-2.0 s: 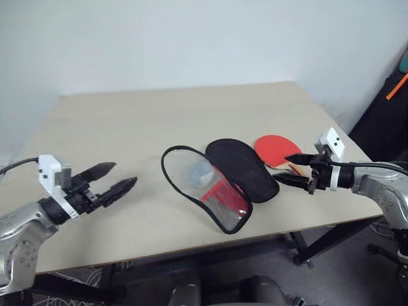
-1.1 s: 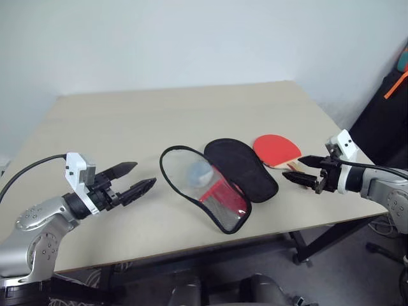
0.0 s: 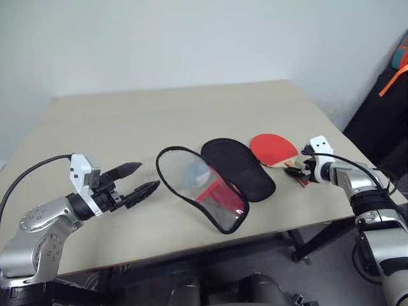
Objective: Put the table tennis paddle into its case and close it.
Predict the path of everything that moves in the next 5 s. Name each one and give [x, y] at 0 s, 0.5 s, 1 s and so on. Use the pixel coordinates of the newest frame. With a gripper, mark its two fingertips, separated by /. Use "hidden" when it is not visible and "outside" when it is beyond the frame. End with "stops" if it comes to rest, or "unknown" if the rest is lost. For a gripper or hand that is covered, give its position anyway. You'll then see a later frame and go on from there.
red table tennis paddle: [278, 154] [277, 153] [251, 133] [231, 153] [228, 157] [227, 161] [228, 161] [229, 161] [231, 162] [231, 162] [235, 162]
red and black paddle case: [217, 181] [215, 181] [213, 181] [214, 181] [214, 181] [214, 182] [215, 181] [215, 181] [217, 180] [218, 180] [235, 166]
left gripper: [142, 163]/[160, 182] [142, 166]/[160, 184] [143, 164]/[161, 183] [143, 167]/[162, 185] [143, 168]/[161, 184] [142, 167]/[161, 184] [142, 168]/[161, 184] [143, 169]/[161, 185] [157, 176]/[171, 188] [180, 186]/[186, 192] [232, 162]/[237, 165]
right gripper: [302, 162]/[284, 170] [294, 164]/[286, 169] [268, 150]/[261, 154] [250, 165]/[243, 171] [248, 169]/[241, 175] [246, 173]/[239, 179] [248, 173]/[241, 179] [250, 168]/[232, 180] [261, 164]/[248, 180] [281, 159]/[270, 181] [289, 160]/[279, 182]

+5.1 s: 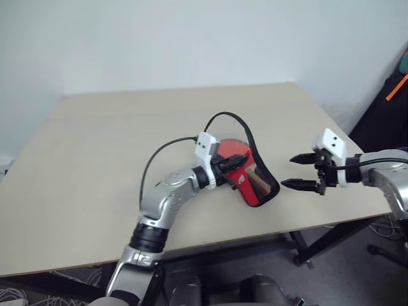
red table tennis paddle: [237, 162] [237, 162] [238, 162] [239, 162] [241, 163] [245, 163] [245, 163] [243, 163] [243, 163] [244, 170] [244, 181]
red and black paddle case: [239, 162] [241, 169] [242, 169] [243, 169] [244, 170] [249, 170] [248, 170] [246, 170] [246, 170] [246, 177] [245, 189]
blue plush zipper charm: hidden [200, 173] [201, 173] [202, 173] [204, 173] [209, 173] [208, 173] [207, 173] [207, 173] [203, 175] [198, 178]
left gripper: [244, 156]/[249, 157] [241, 161]/[245, 163] [244, 180]/[247, 182] [248, 188]/[252, 190] [252, 189]/[256, 191] [258, 179]/[261, 182] [257, 173]/[261, 176] [250, 175]/[253, 178] [243, 182]/[245, 184] [239, 190]/[241, 192] [234, 201]/[237, 204]
right gripper: [289, 160]/[280, 182] [311, 154]/[303, 179] [297, 159]/[290, 184] [293, 164]/[285, 188] [291, 166]/[284, 190] [288, 166]/[280, 190] [286, 166]/[278, 190] [286, 165]/[277, 189] [284, 164]/[276, 188] [281, 164]/[273, 188] [278, 164]/[269, 188]

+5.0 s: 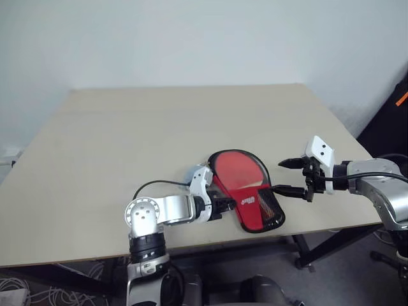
red table tennis paddle: [244, 181] [240, 199] [239, 205] stops
red and black paddle case: [245, 189] [242, 209] [240, 216] stops
blue plush zipper charm: [198, 178] [191, 187] [189, 188] [189, 188] [188, 189] [187, 189] [187, 189] stops
left gripper: [234, 201]/[237, 204] [228, 222]/[230, 225] [223, 230]/[226, 233] [223, 224]/[226, 228] [204, 195]/[213, 204] [173, 152]/[189, 171] [163, 171]/[177, 193] [166, 177]/[182, 196] [165, 180]/[180, 200] [177, 178]/[191, 198] [181, 175]/[195, 196]
right gripper: [278, 164]/[269, 188] [276, 165]/[268, 189] [275, 165]/[266, 189] [273, 165]/[265, 189] [268, 162]/[259, 185] [259, 156]/[250, 178] [249, 158]/[238, 178] [244, 159]/[233, 174] [233, 170]/[231, 173] [228, 175]/[226, 178] [227, 175]/[224, 178]

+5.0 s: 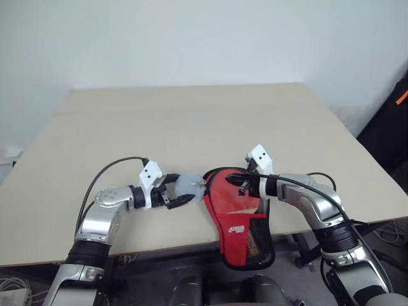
red table tennis paddle: [237, 205] [237, 205] [237, 205] [237, 205] [235, 205] [232, 205] [229, 206] [226, 207] [223, 207] [224, 206] [227, 205]
red and black paddle case: [238, 215] [238, 215] [238, 215] [239, 216] [238, 216] [235, 216] [233, 217] [229, 217] [226, 217] [227, 216] [229, 214]
blue plush zipper charm: [190, 187] [188, 187] [187, 185] [186, 190] [178, 194] [173, 196] [170, 199] [164, 197] [162, 192] [168, 179] [175, 171]
left gripper: [181, 175]/[195, 196] [180, 174]/[193, 194] [182, 179]/[188, 187] [179, 184]/[185, 192] [172, 185]/[178, 194] [167, 188]/[173, 197] [164, 190]/[169, 200] [160, 188]/[164, 197] [158, 181]/[161, 189] [165, 169]/[169, 174] [175, 162]/[178, 165]
right gripper: [227, 175]/[224, 178] [228, 175]/[225, 178] [228, 175]/[225, 178] [228, 174]/[226, 177] [226, 177]/[224, 180] [220, 181]/[217, 184] [212, 185]/[210, 189] [209, 185]/[207, 188] [207, 185]/[205, 188] [207, 187]/[205, 190] [206, 190]/[203, 193]

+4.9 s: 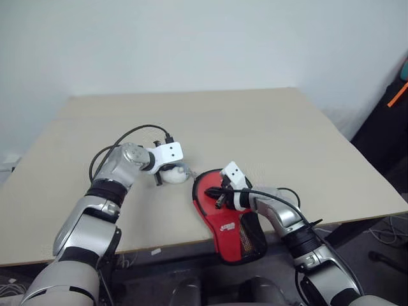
blue plush zipper charm: [175, 173] [183, 165] [193, 156] [201, 152] [209, 154] [215, 157] [209, 151] [205, 149] stops
left gripper: [174, 163]/[177, 166] [184, 156]/[187, 160] [194, 149]/[198, 153] [202, 146]/[205, 150] [210, 149]/[210, 155] [215, 153]/[212, 160] [222, 144]/[213, 166] [218, 141]/[212, 161] [211, 141]/[210, 153] [203, 141]/[208, 144] [203, 142]/[208, 144]
right gripper: [207, 189]/[204, 193] [205, 190]/[203, 194] [204, 191]/[202, 194] [204, 191]/[201, 194] [204, 192]/[201, 195] [203, 192]/[201, 195] [203, 192]/[200, 196] [201, 193]/[199, 196] stops

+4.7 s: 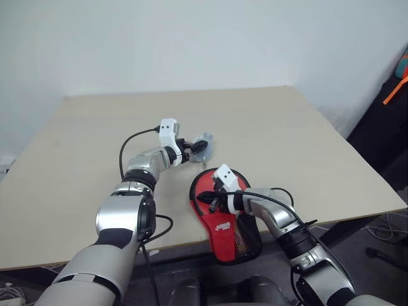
blue plush zipper charm: [201, 149] [204, 148] [206, 148] [214, 146] [225, 147] [232, 151] [232, 160] [232, 169] stops
left gripper: [203, 142]/[208, 143] [203, 143]/[208, 144] [204, 143]/[208, 145] [211, 142]/[214, 144] [222, 142]/[225, 145] [225, 144]/[230, 149] [219, 146]/[224, 158] [212, 148]/[219, 166] [200, 156]/[207, 170] [205, 170]/[208, 177] [211, 178]/[215, 184]
right gripper: [199, 194]/[196, 198] [199, 194]/[196, 198] [198, 194]/[196, 198] [198, 195]/[196, 198] [199, 195]/[196, 198] [199, 196]/[196, 199] [198, 196]/[196, 200] [198, 197]/[195, 200] [207, 198]/[201, 207] [222, 189]/[211, 208] [229, 176]/[217, 194]

